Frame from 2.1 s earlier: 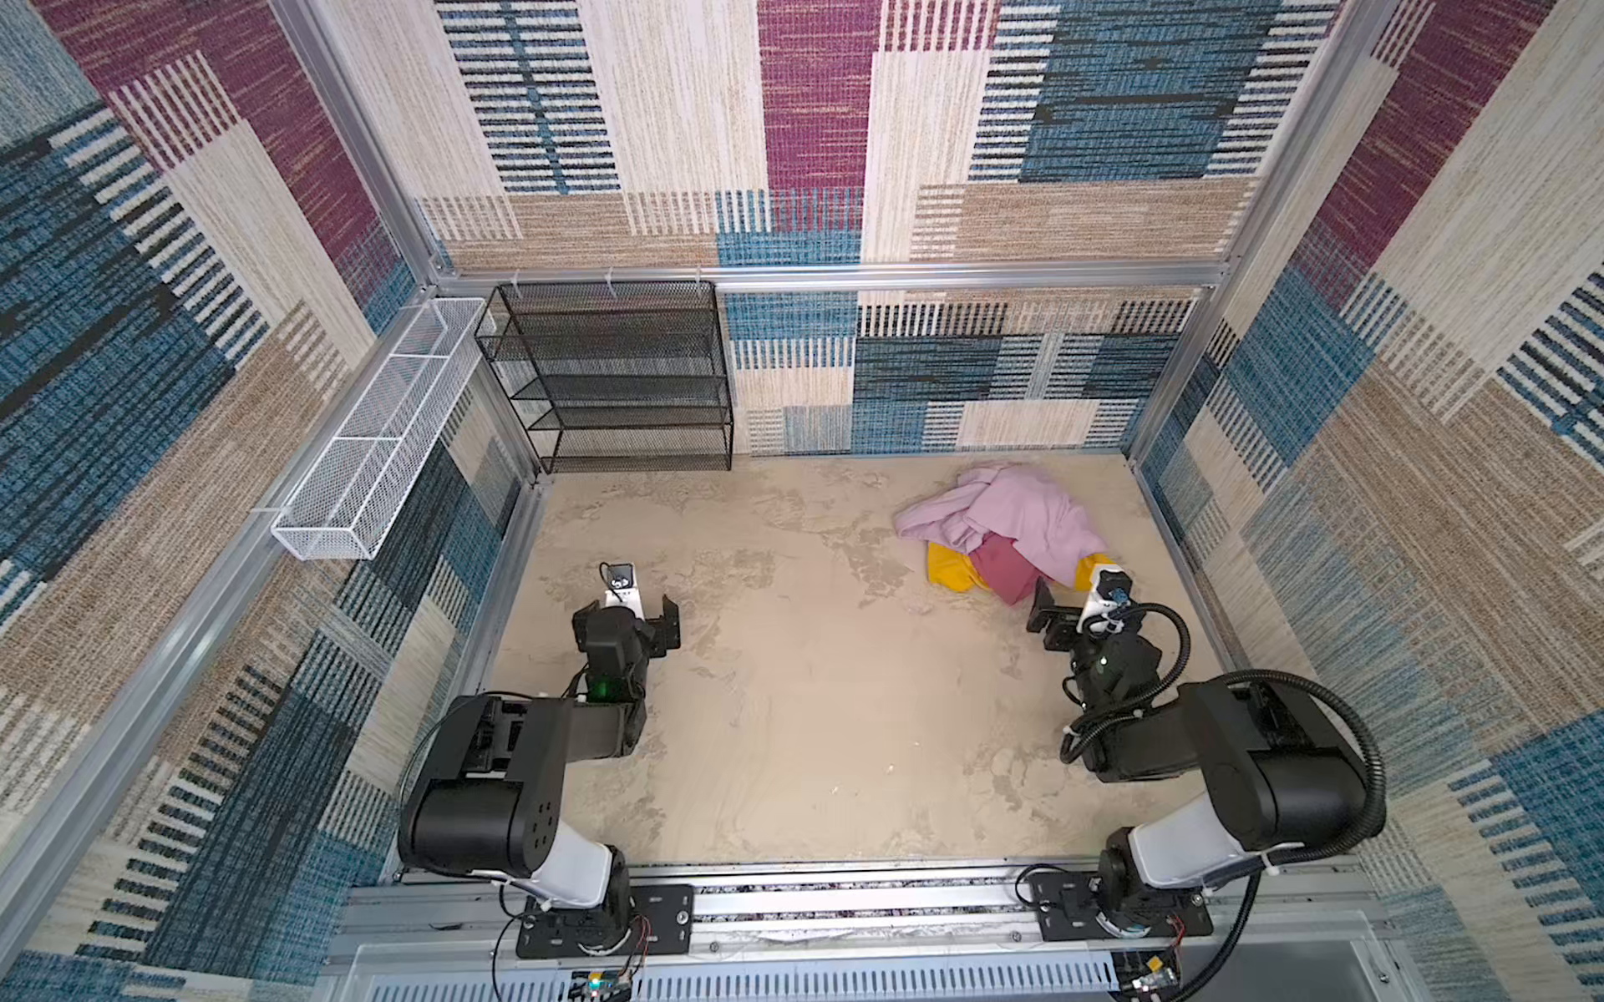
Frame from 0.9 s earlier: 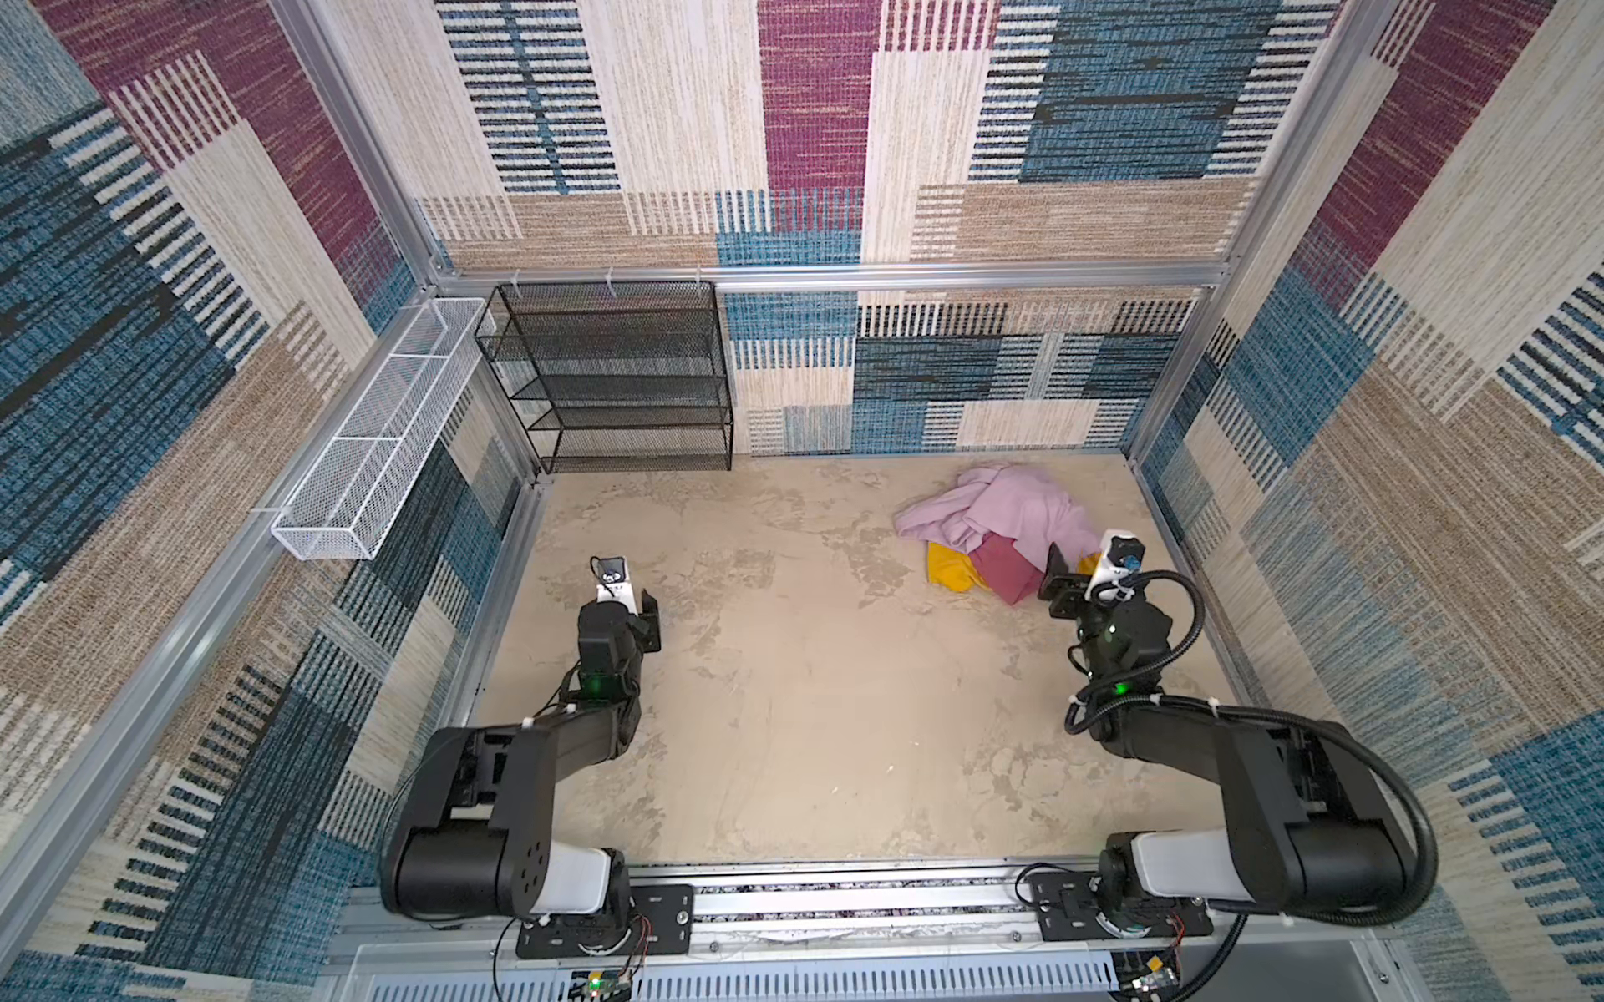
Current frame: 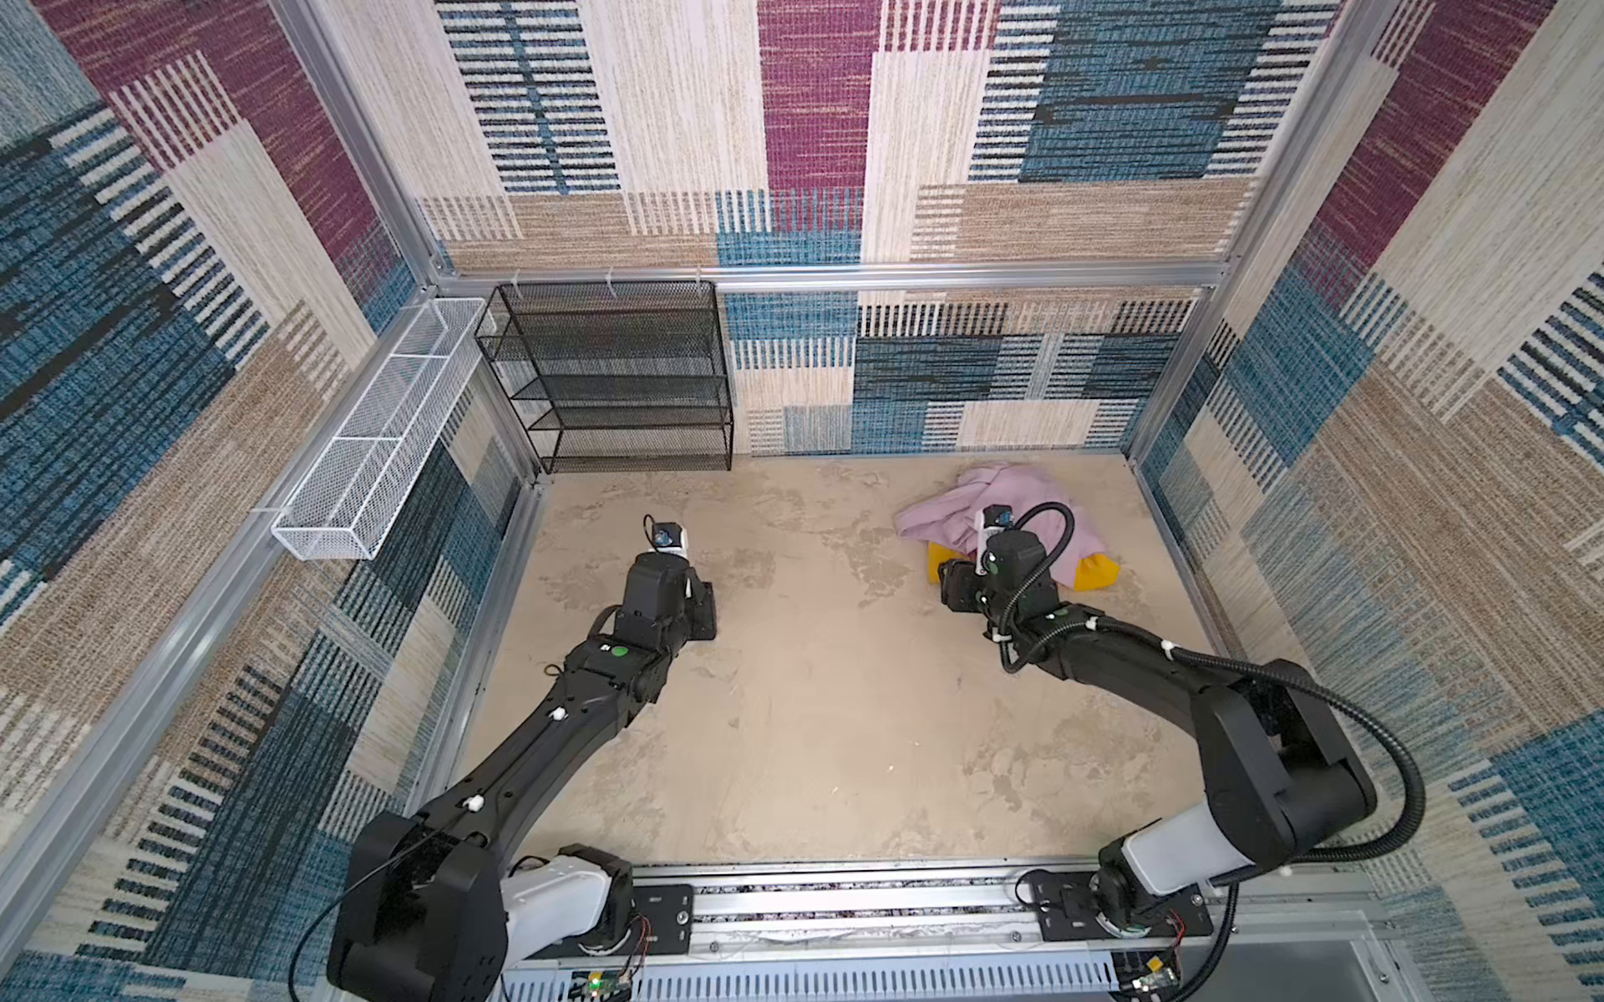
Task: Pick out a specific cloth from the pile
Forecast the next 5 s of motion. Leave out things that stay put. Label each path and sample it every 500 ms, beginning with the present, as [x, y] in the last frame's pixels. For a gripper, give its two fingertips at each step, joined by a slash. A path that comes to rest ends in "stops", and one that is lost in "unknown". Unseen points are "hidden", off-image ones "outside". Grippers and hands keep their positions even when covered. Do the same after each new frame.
yellow printed T-shirt: [1007, 564] [1010, 561] [1010, 558] [1004, 549] [985, 502] [1006, 506] [1007, 471] [961, 475] [856, 488] [721, 521] [663, 588]
light pink cloth: [1007, 516] [1010, 516] [1010, 515] [1005, 508] [972, 488] hidden [1038, 516] stops
dark red cloth: [1002, 564] [1004, 560] [1000, 553] [998, 549] hidden hidden [1025, 521] stops
left gripper: [657, 584]/[707, 586] [659, 589]/[709, 591] [659, 589]/[709, 591] [659, 587]/[709, 589] [657, 575]/[707, 575] [657, 564]/[709, 564] [645, 559]/[700, 559] [625, 554]/[685, 554] [583, 561]/[649, 561] [536, 589]/[607, 589] [514, 609]/[586, 609]
right gripper: [942, 596]/[945, 564] [932, 590]/[937, 559] [932, 582]/[937, 559] [935, 561]/[940, 551] [958, 507]/[963, 497] [1002, 454]/[1007, 444] [1021, 404]/[1024, 394] [995, 377]/[997, 367] [864, 389]/[866, 379] [718, 424]/[721, 414] [639, 513]/[641, 505]

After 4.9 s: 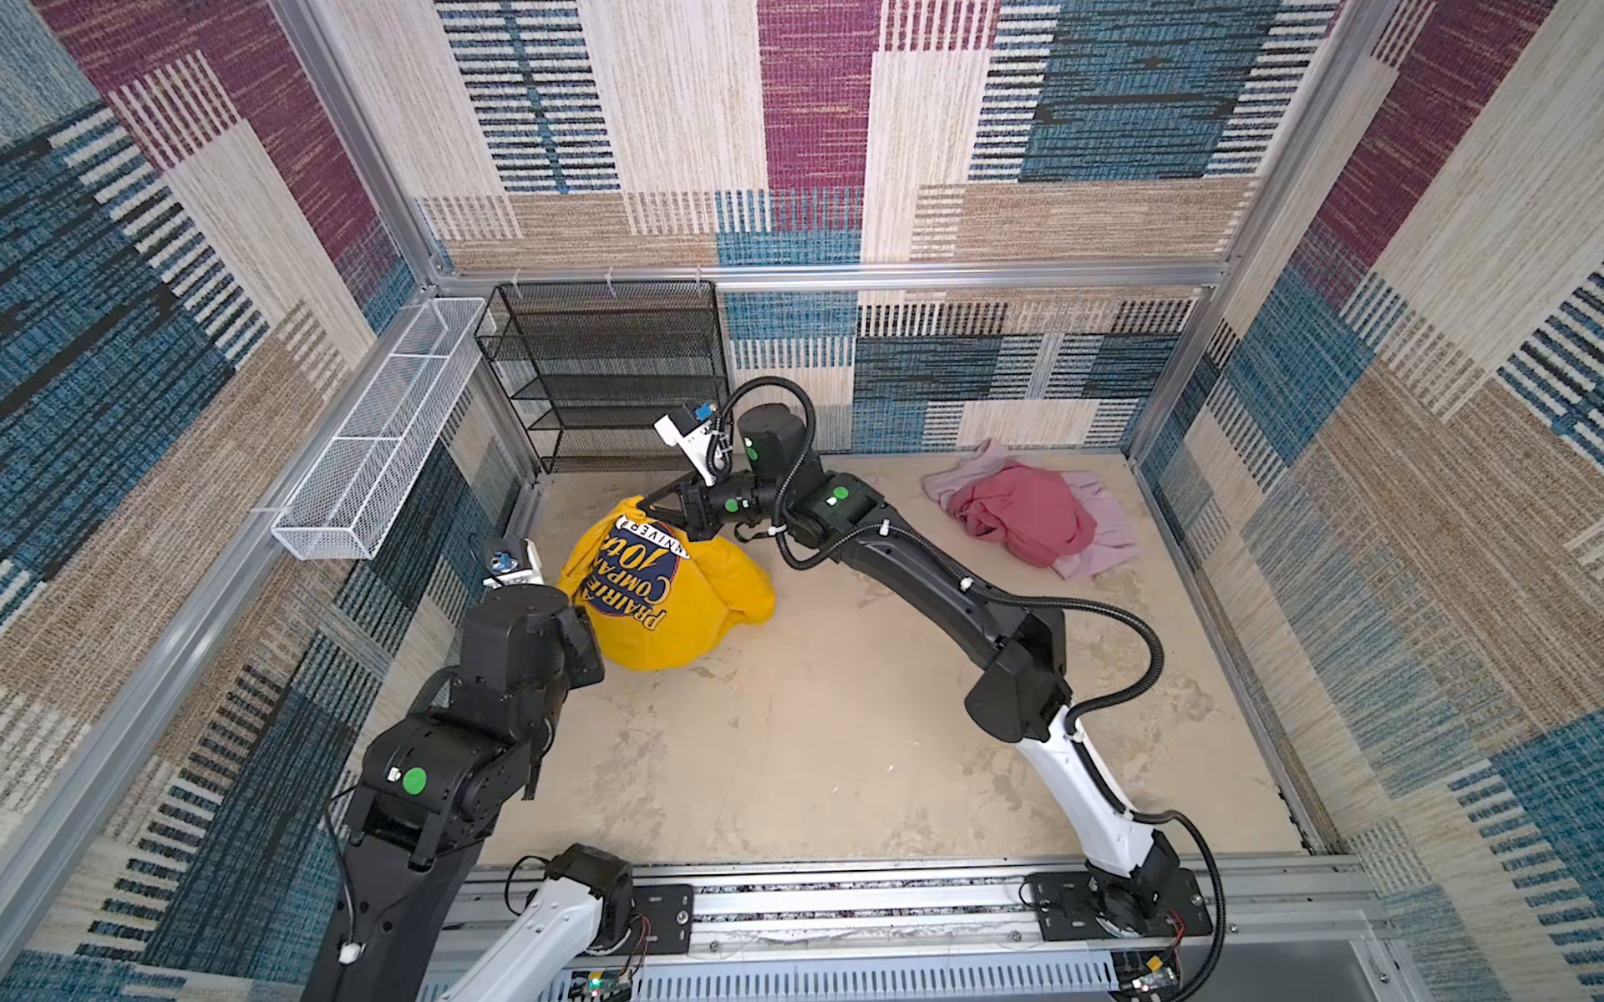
yellow printed T-shirt: [662, 586] [669, 599] [662, 591] [662, 591] [662, 591] [662, 591] [662, 591] [664, 592] [670, 593] [677, 594] [691, 617]
left gripper: [509, 609]/[581, 609] [551, 614]/[617, 614] [642, 611]/[694, 616] [671, 620]/[714, 625] [700, 628]/[734, 633] [714, 626]/[738, 630] [713, 607]/[725, 610] [694, 566]/[703, 568] [669, 527]/[679, 530] [644, 489]/[654, 491] [613, 550]/[626, 552]
right gripper: [637, 509]/[639, 501] [652, 541]/[657, 529] [767, 516]/[769, 506] [797, 518]/[800, 508] [827, 520]/[830, 510] [837, 519]/[840, 509] stops

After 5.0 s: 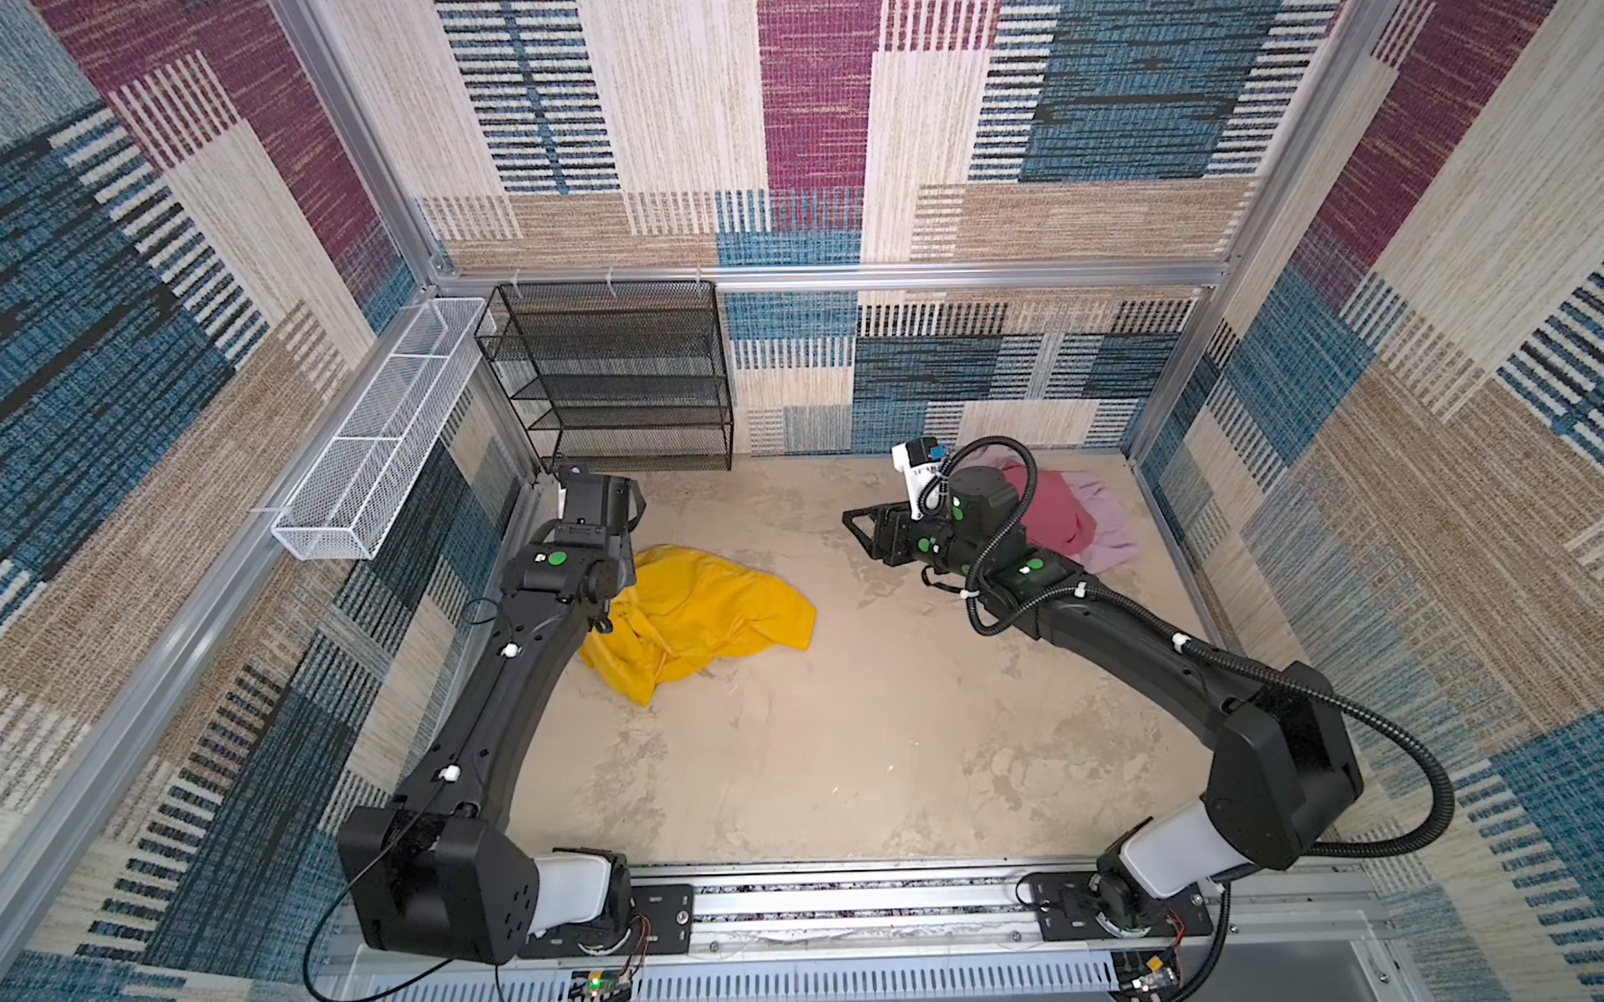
left gripper: [611, 554]/[624, 556] [618, 561]/[651, 564] [662, 569]/[698, 572] [766, 598]/[797, 605] [787, 622]/[813, 627] [794, 613]/[804, 615] [779, 565]/[789, 568] [715, 549]/[725, 551] [652, 588]/[669, 590] [634, 617]/[664, 617] [630, 628]/[668, 628]
right gripper: [842, 521]/[845, 511] [844, 520]/[846, 510] [863, 520]/[866, 510] [923, 527]/[925, 517] [931, 535]/[935, 525] [930, 534]/[932, 524] [929, 527]/[931, 517] [922, 520]/[925, 510] [915, 519]/[917, 509] stops

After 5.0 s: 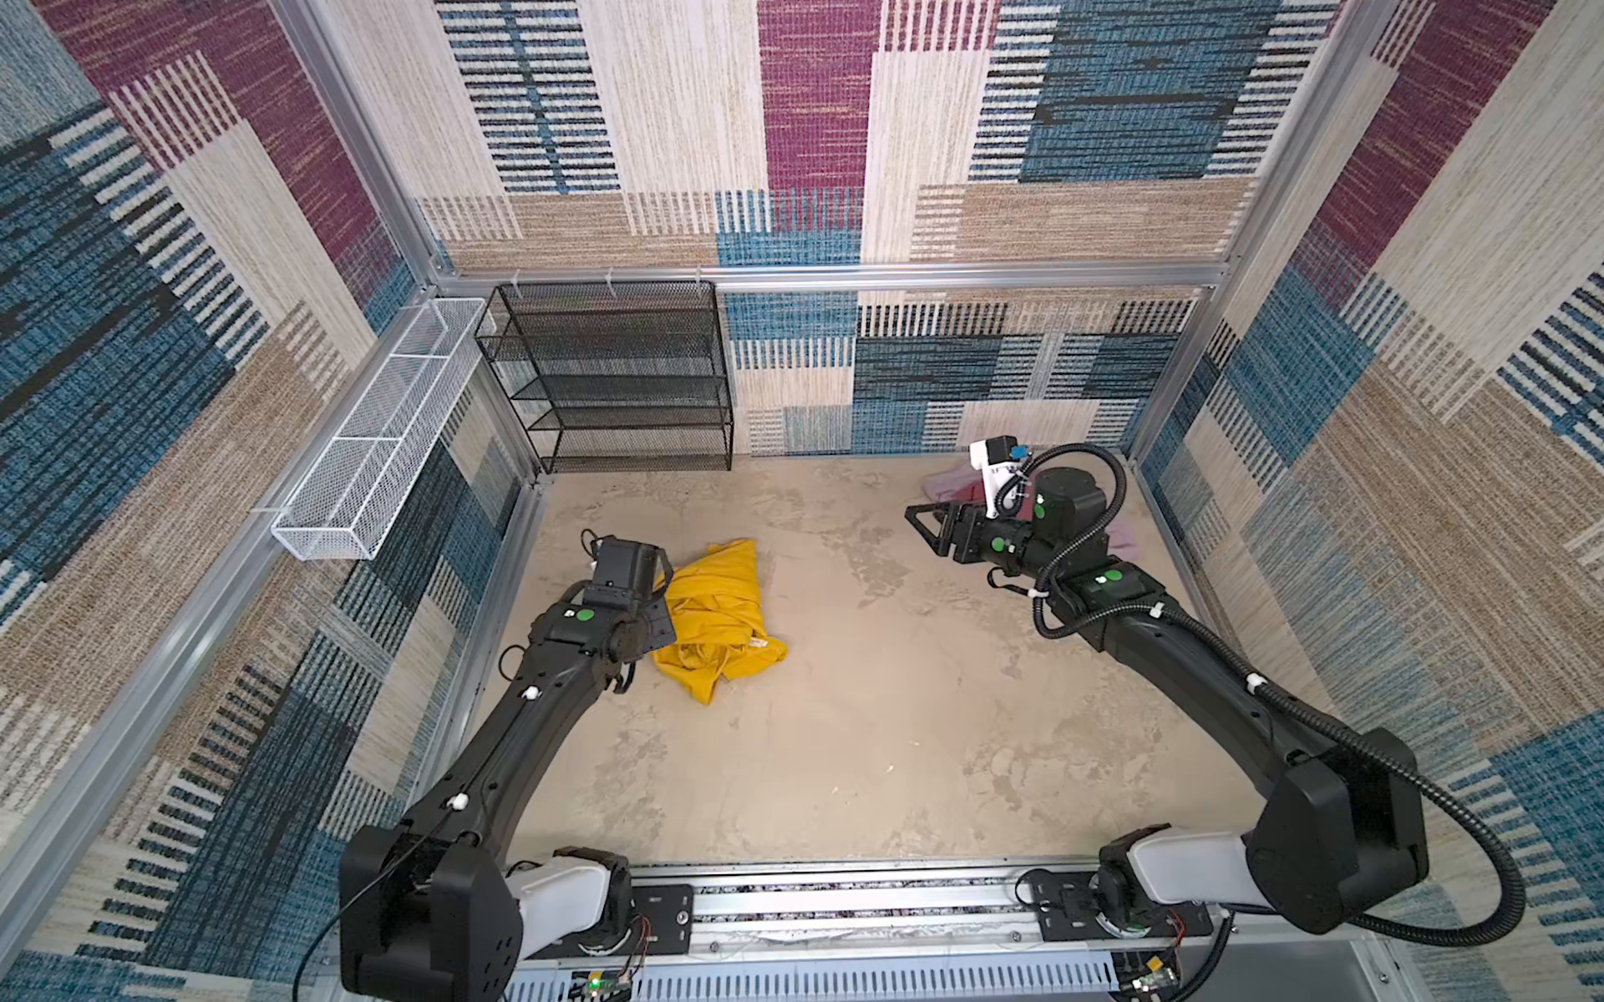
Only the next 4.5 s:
left gripper: [627, 624]/[664, 624] [684, 684]/[719, 686] [701, 683]/[725, 685] [705, 676]/[721, 679] [696, 664]/[728, 666] [672, 634]/[722, 639] [604, 604]/[672, 599] [584, 604]/[657, 596] stops
right gripper: [905, 516]/[907, 506] [902, 521]/[905, 511] [903, 519]/[907, 509] [905, 522]/[908, 512] [907, 540]/[909, 530] [960, 584]/[955, 561] [1023, 641]/[1038, 591] [1025, 631]/[1038, 581] stops

